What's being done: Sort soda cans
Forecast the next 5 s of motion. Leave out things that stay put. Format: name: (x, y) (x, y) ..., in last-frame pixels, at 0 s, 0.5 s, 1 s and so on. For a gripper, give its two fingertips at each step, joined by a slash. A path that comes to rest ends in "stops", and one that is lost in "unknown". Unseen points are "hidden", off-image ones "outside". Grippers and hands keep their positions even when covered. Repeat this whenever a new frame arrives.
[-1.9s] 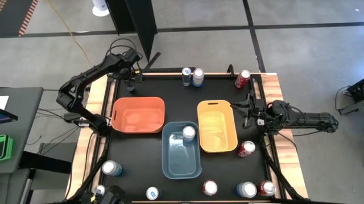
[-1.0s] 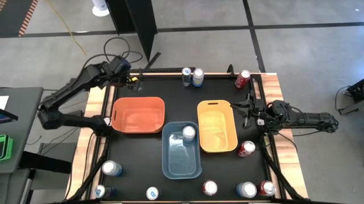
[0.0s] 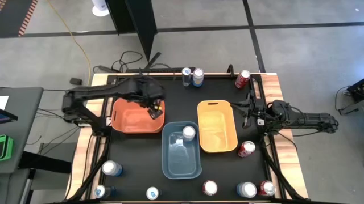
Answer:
slim silver and blue can: (151, 105) (155, 105) (158, 106) stops
left gripper: (151, 100)/(150, 108) (156, 100)/(155, 109) (159, 101)/(158, 110) (159, 101)/(159, 110) (159, 100)/(159, 110) (159, 98)/(159, 111) (160, 97)/(159, 111) (160, 95)/(160, 109) (153, 91)/(163, 102) (146, 89)/(163, 99) (145, 89)/(161, 103)
right gripper: (230, 106)/(230, 104) (230, 106)/(230, 104) (230, 106)/(230, 104) (230, 106)/(230, 104) (230, 106)/(230, 104) (230, 106)/(230, 104) (230, 106)/(230, 104) (230, 106)/(230, 104) (231, 102)/(231, 100) (232, 94)/(235, 89) (232, 87)/(241, 79)

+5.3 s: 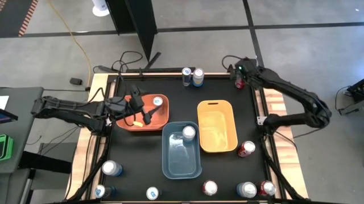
red soda can: (242, 79) (242, 79) (242, 79) (242, 79) (242, 79) (241, 80) (240, 80) (239, 82) (237, 85) (236, 87) (234, 88)
left gripper: (147, 91)/(162, 105) (149, 92)/(162, 106) (153, 93)/(162, 108) (155, 94)/(162, 108) stops
right gripper: (232, 82)/(245, 74) (234, 83)/(247, 75) (235, 84)/(248, 76) (236, 84)/(248, 76) (237, 84)/(247, 76) (236, 84)/(246, 76) (236, 85)/(245, 76) (234, 86)/(243, 77) (233, 89)/(241, 79) (233, 92)/(239, 82) (232, 94)/(236, 83)

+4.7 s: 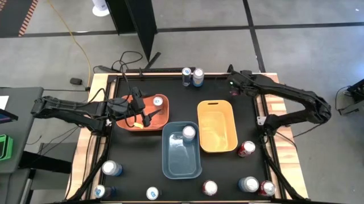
red soda can: (236, 88) (233, 87) (229, 92) (225, 104) (222, 112) stops
right gripper: (233, 93)/(238, 83) (231, 94)/(234, 83) (228, 99)/(229, 88) (225, 111)/(223, 99) (223, 118)/(220, 106) (223, 119)/(220, 107) (223, 120)/(220, 108) (221, 120)/(221, 108) (217, 118)/(224, 107) (213, 117)/(226, 106) (212, 123)/(227, 115)

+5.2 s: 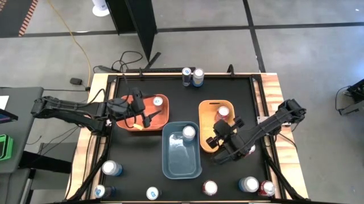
left gripper: (156, 95)/(162, 110) (150, 92)/(163, 107) (146, 92)/(162, 107) (149, 92)/(162, 107) (155, 94)/(163, 108) stops
right gripper: (213, 126)/(226, 117) (214, 126)/(224, 120) (215, 132)/(222, 127) (219, 137)/(226, 132) (224, 147)/(230, 142) (226, 166)/(230, 161) (225, 176)/(228, 170) (222, 179)/(226, 171) (220, 182)/(224, 173) (214, 187)/(218, 176) (207, 192)/(210, 180)

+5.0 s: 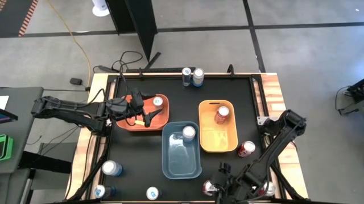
red soda can: (210, 188) (210, 188) (210, 190) (207, 187) (205, 184) (203, 181) stops
right gripper: (207, 192)/(210, 180) (207, 192)/(209, 180) (207, 196)/(208, 181) (217, 186)/(220, 170) (227, 175)/(232, 159) (234, 165)/(242, 149) (235, 159)/(245, 145) (236, 153)/(249, 140) (238, 154)/(250, 141) (241, 155)/(249, 142) (243, 155)/(244, 142)

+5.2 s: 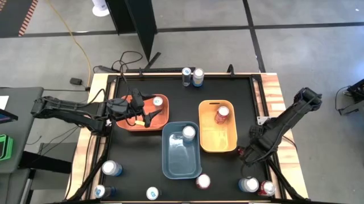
red soda can: (245, 148) (245, 148) (244, 148) (244, 147) hidden (210, 114) (208, 113) stops
right gripper: (245, 155)/(242, 143) (245, 154)/(241, 143) (245, 154)/(241, 143) (246, 152)/(241, 141) (230, 128)/(227, 117) (213, 120)/(213, 108) (207, 119)/(209, 107) (206, 120)/(208, 107) (206, 120)/(208, 107) stops

